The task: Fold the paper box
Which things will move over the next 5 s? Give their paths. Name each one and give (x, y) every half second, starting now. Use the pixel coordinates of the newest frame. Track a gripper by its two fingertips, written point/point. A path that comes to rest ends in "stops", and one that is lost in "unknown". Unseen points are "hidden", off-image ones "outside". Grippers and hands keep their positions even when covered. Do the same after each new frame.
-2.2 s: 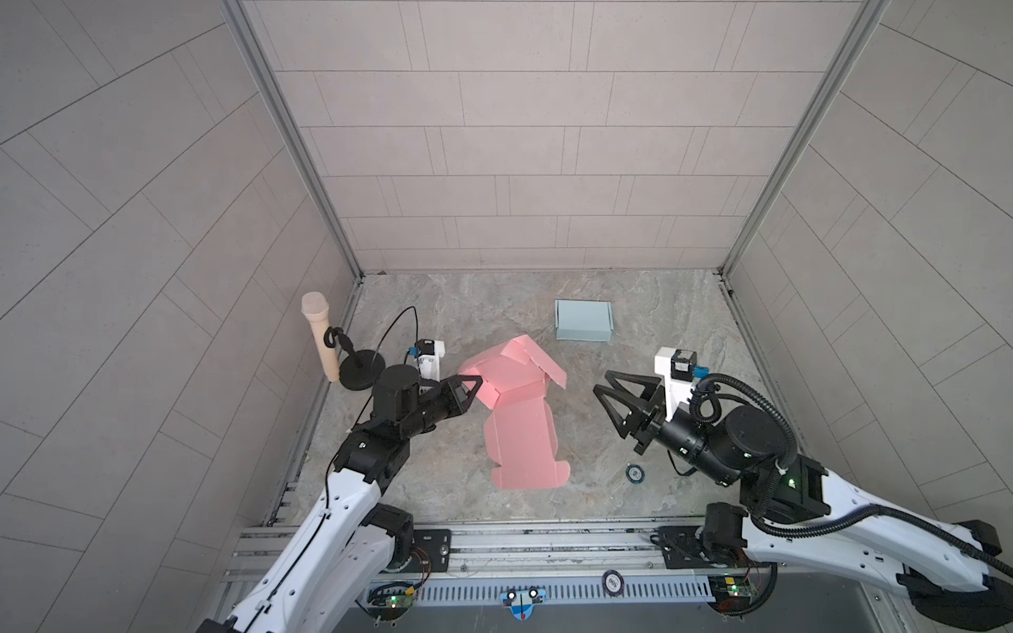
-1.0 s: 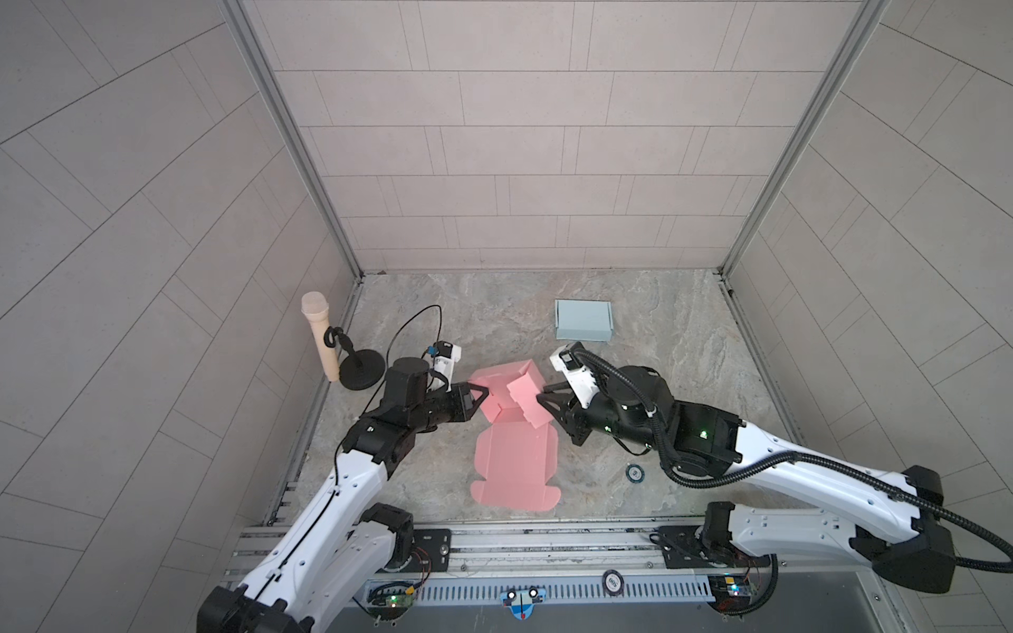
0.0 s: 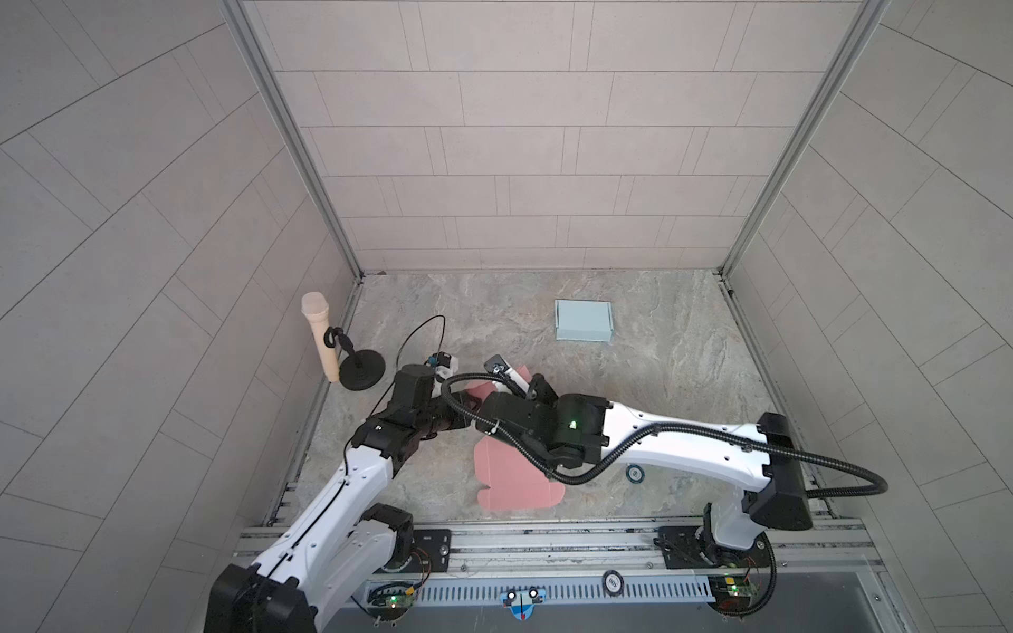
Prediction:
pink paper box: (516, 437) (519, 437) (521, 434) (523, 431) (525, 429) (524, 427) (523, 425) (523, 430) (525, 446) (527, 462) (521, 477)
left gripper: (481, 399)/(481, 404) (478, 400)/(478, 405) (478, 402)/(478, 407) (477, 400)/(477, 405) (477, 399)/(477, 403) (477, 397)/(477, 402) (478, 396)/(478, 401) (481, 399)/(481, 403) (490, 406)/(490, 411) (499, 413)/(499, 418) (492, 430)/(492, 435)
right gripper: (497, 402)/(492, 407) (483, 404)/(480, 408) (481, 402)/(478, 407) (482, 400)/(479, 405) (483, 399)/(480, 403) (484, 397)/(481, 402) (485, 396)/(482, 401) (503, 394)/(500, 399) (546, 389)/(545, 397) (589, 385)/(589, 394) (584, 393)/(585, 401)

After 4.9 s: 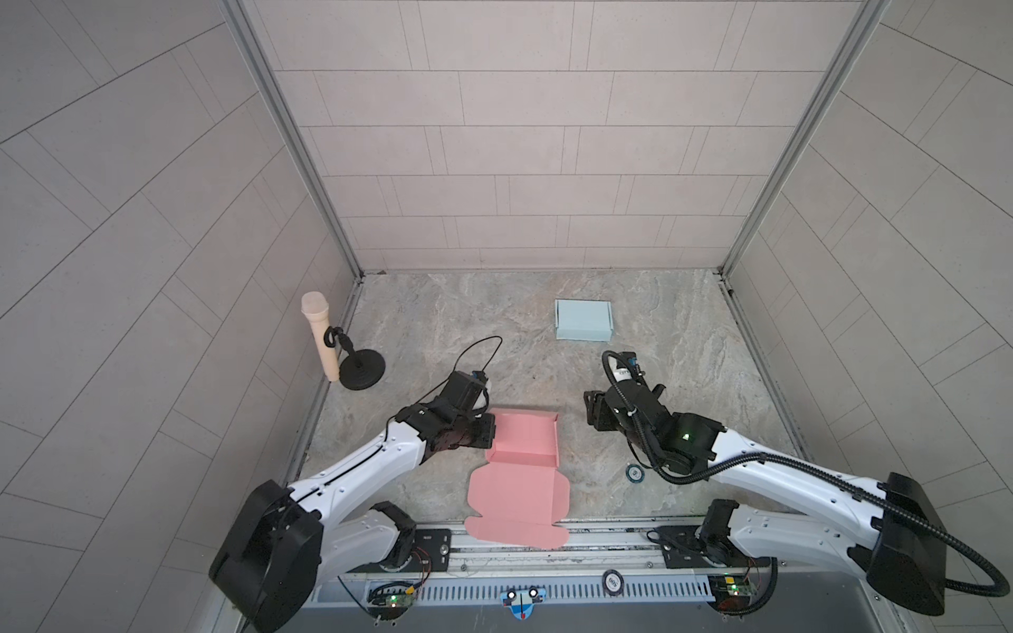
pink paper box: (521, 479) (521, 462) stops
right gripper: (586, 394)/(587, 402) (571, 389)/(573, 397) (568, 391)/(568, 399) (564, 406)/(564, 412) (561, 415)/(561, 419) (562, 415)/(562, 419) (552, 415)/(552, 419) (537, 415)/(537, 419) (532, 416)/(532, 421) (515, 421)/(515, 426) (506, 424)/(506, 429)

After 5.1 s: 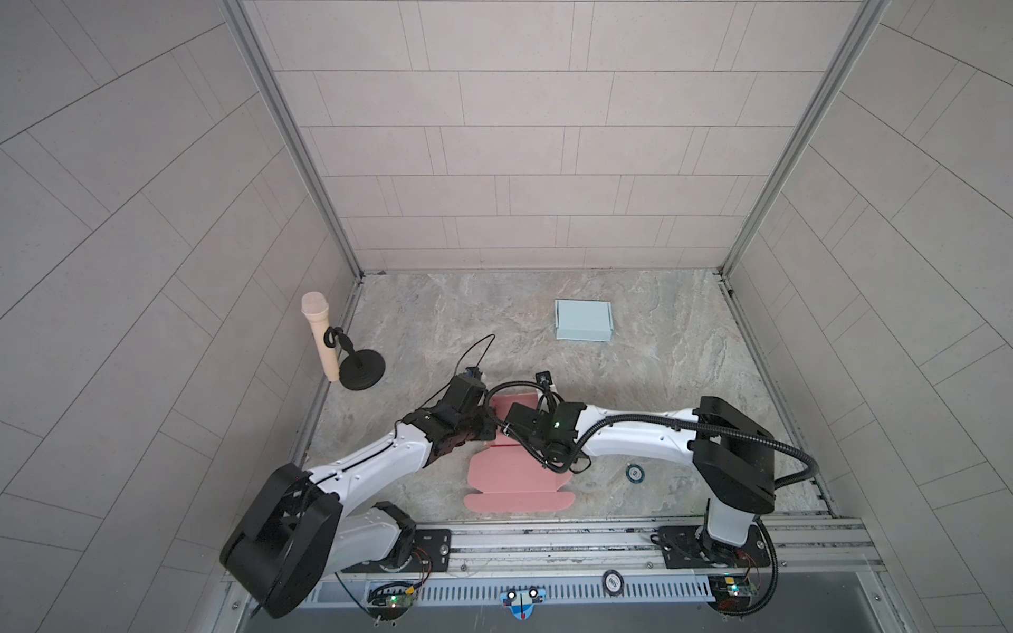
right gripper: (505, 424)/(505, 429) (501, 424)/(501, 429) (499, 426)/(499, 430) (497, 426)/(497, 430) (497, 423)/(497, 428) (497, 417)/(497, 422) (496, 414)/(496, 418) (496, 412)/(496, 417) (500, 410)/(500, 415) (518, 403)/(518, 408) (564, 392)/(565, 398)

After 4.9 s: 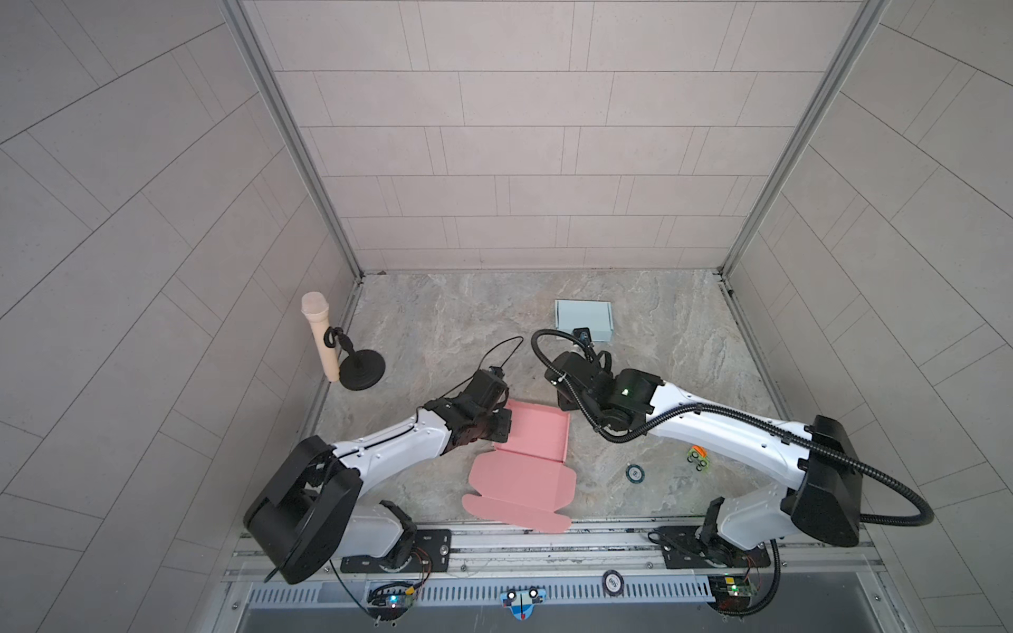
pink paper box: (526, 467) (527, 468) (527, 466) (527, 466) (527, 467) (526, 466) (526, 465) (524, 453) (529, 431) (540, 418) (541, 417)
left gripper: (506, 429)/(506, 434) (516, 429)/(516, 434) (515, 430)/(519, 434) (515, 427)/(523, 430) (507, 420)/(513, 423) (492, 412)/(495, 417) (476, 405)/(477, 411) (475, 399)/(475, 405) (486, 402)/(485, 410) (506, 417)/(504, 426) (510, 412)/(510, 419)
right gripper: (557, 392)/(559, 399) (590, 388)/(590, 396) (595, 387)/(595, 396) (579, 392)/(580, 400) (562, 400)/(563, 407) (553, 407)/(556, 412) (545, 413)/(548, 417) (551, 418)/(554, 421) (569, 420)/(572, 423) (584, 421)/(587, 424) (589, 416)/(591, 422)

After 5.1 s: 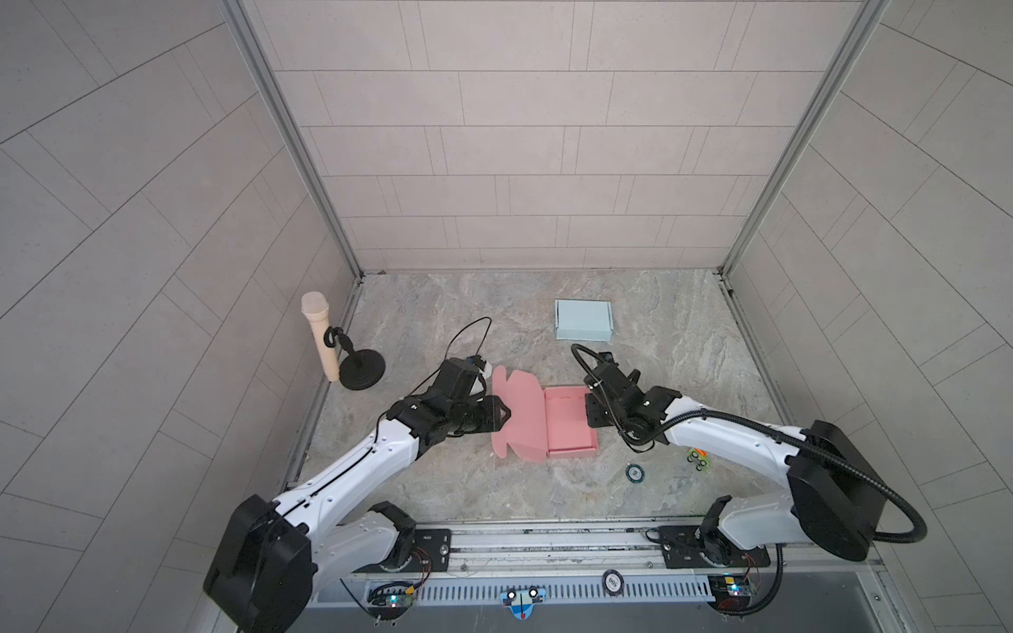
pink paper box: (541, 416) (540, 418) (535, 416) (540, 426) (539, 432) (537, 430) (540, 429) (548, 426) (556, 425) stops
right gripper: (590, 415)/(592, 421) (578, 391)/(582, 411) (546, 388)/(565, 410) (552, 391)/(578, 408) (555, 373)/(546, 395) (550, 382)/(548, 394) (558, 388)/(558, 392) (573, 389)/(573, 394) (582, 390)/(584, 396) (589, 389)/(590, 396) (592, 390)/(594, 396)

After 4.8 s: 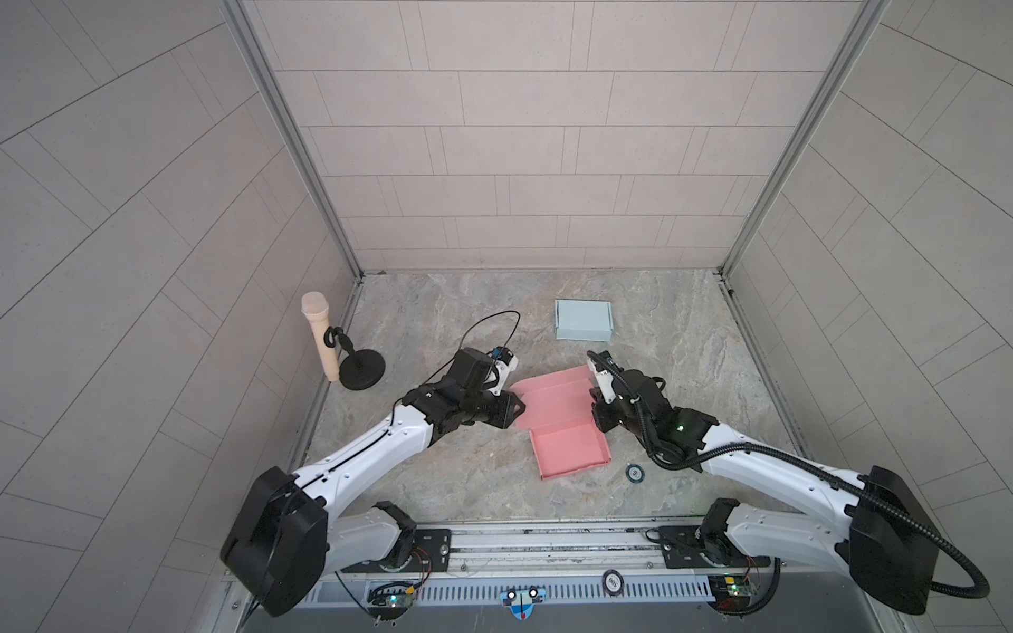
pink paper box: (562, 421) (565, 424) (555, 412) (545, 400) (539, 398) (534, 403) (531, 407) (530, 412) stops
left gripper: (524, 405)/(524, 411) (524, 405)/(524, 410) (518, 402)/(518, 407) (512, 400)/(512, 405) (508, 401)/(508, 407) (505, 406)/(505, 412) (503, 408)/(503, 415) (502, 407)/(502, 416) (500, 405)/(502, 418) (501, 412)/(503, 423) (501, 421)/(504, 429)
right gripper: (590, 388)/(592, 394) (595, 392)/(597, 399) (585, 394)/(587, 401) (575, 396)/(577, 403) (566, 399)/(567, 405) (556, 401)/(558, 407) (551, 405)/(553, 411) (552, 412)/(553, 419) (552, 419)/(554, 426) (559, 422)/(560, 428) (567, 422)/(568, 430)

